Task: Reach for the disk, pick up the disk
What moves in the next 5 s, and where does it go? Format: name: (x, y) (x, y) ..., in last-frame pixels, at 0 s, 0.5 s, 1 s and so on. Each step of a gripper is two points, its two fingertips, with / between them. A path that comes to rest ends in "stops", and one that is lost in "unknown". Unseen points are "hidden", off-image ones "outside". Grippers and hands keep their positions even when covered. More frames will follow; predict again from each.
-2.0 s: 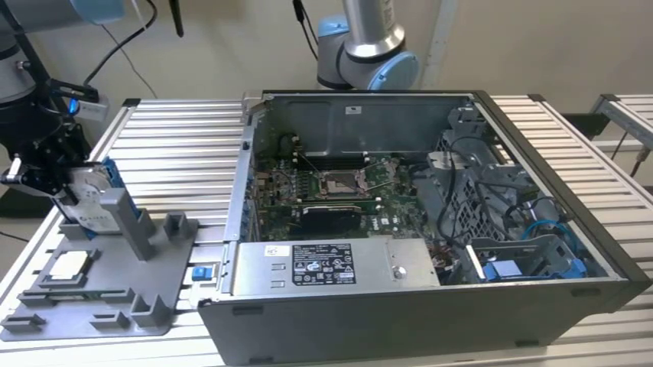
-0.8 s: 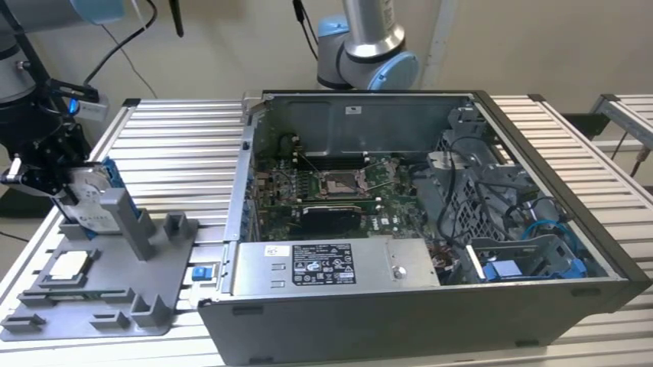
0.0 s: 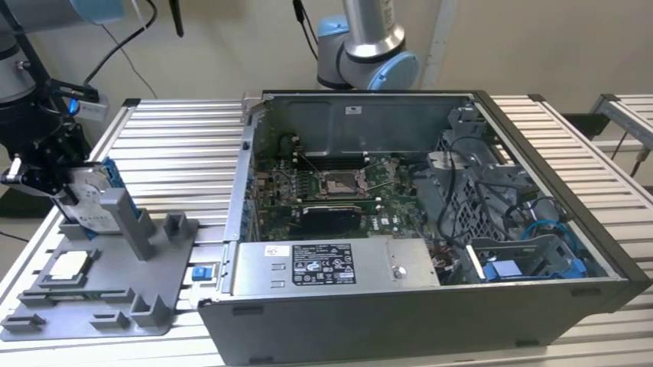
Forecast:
hard disk in blue caddy: (97, 200) (97, 200) (97, 200) (97, 200) (97, 200) (96, 198) (94, 196) (92, 194) (90, 192) (88, 190) (87, 187)
gripper: (78, 199)/(78, 199) (78, 197)/(78, 197) (78, 198)/(78, 198) (78, 198)/(78, 198) (78, 198)/(78, 198) (77, 196)/(77, 196) (76, 194)/(76, 194) (74, 191)/(74, 191) (73, 190)/(73, 190) stops

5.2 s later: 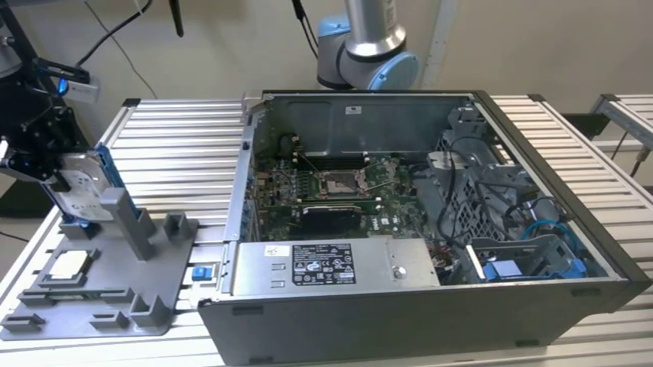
hard disk in blue caddy: (86, 187) (83, 182) (80, 178) (77, 174) (74, 170) (72, 167) (70, 164) (68, 161) (66, 157) (64, 153) (61, 149)
gripper: (69, 185)/(69, 185) (67, 182)/(67, 182) (64, 177)/(64, 177) (60, 172)/(60, 172) (57, 168)/(57, 168) (54, 164)/(54, 164) (52, 160)/(52, 160) (50, 158)/(50, 158) (49, 156)/(49, 156) (46, 152)/(46, 152) (43, 148)/(43, 148)

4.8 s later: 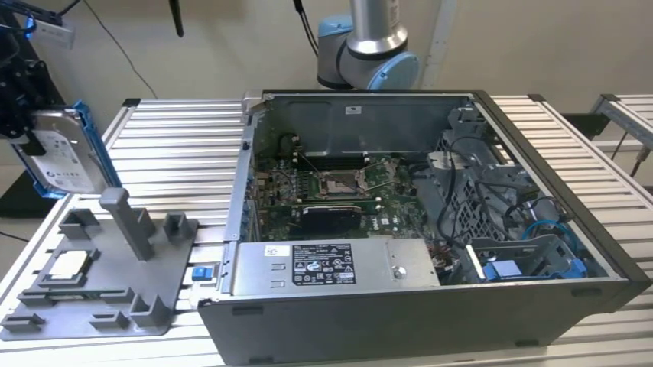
hard disk in blue caddy: (62, 151) (59, 146) (57, 143) (55, 139) (52, 135) (49, 131) (47, 127) (44, 123) (42, 119) (39, 115) (36, 111)
gripper: (44, 149)/(44, 149) (41, 145)/(41, 145) (38, 142)/(38, 142) (36, 138)/(36, 138) (33, 134)/(33, 134) (30, 130)/(30, 130) (27, 126)/(27, 126) (25, 122)/(25, 122) (22, 118)/(22, 118) (19, 114)/(19, 114) (16, 110)/(16, 110)

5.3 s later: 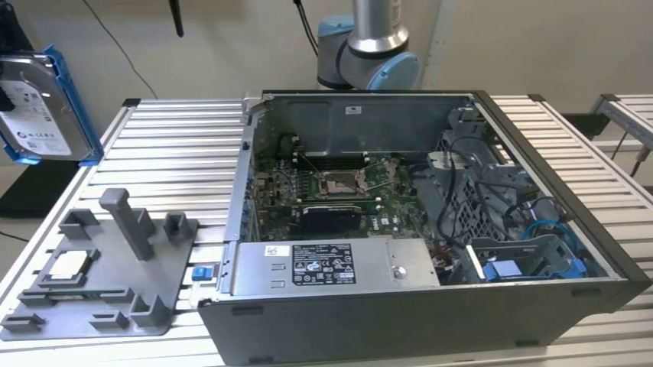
hard disk in blue caddy: (35, 108) (33, 105) (31, 101) (28, 98) (23, 90) (19, 81) (16, 73) (14, 69) (12, 67) (11, 66) (9, 62)
gripper: (13, 107)/(13, 107) (11, 103)/(11, 103) (8, 100)/(8, 100) (6, 96)/(6, 96) outside outside outside outside outside outside outside

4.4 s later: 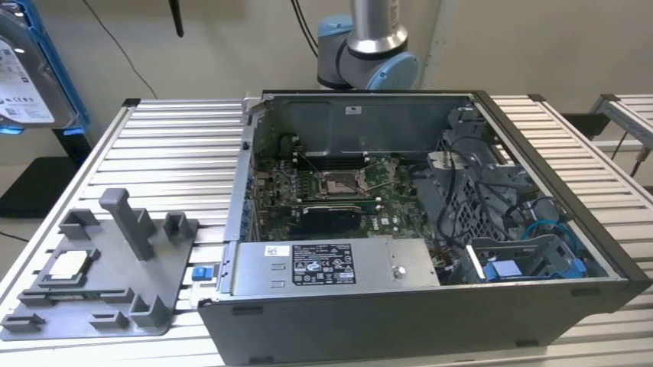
hard disk in blue caddy: (11, 66) (10, 63) (8, 59) (6, 56) (5, 52) (4, 50) (2, 48) (2, 48) (4, 48) (8, 48) (18, 48)

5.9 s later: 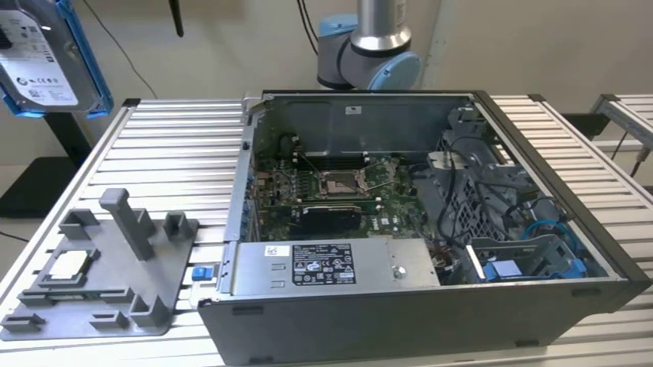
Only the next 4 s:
hard disk in blue caddy: (37, 49) (47, 49) (58, 49) (69, 49) (80, 49) (94, 49) (108, 49) (121, 49) (134, 49)
gripper: (9, 44)/(9, 44) (21, 44)/(21, 44) (34, 45)/(34, 45) (47, 45)/(47, 45) (59, 45)/(59, 45) (72, 45)/(72, 45) (85, 45)/(85, 45) (99, 45)/(99, 45) (112, 45)/(112, 45)

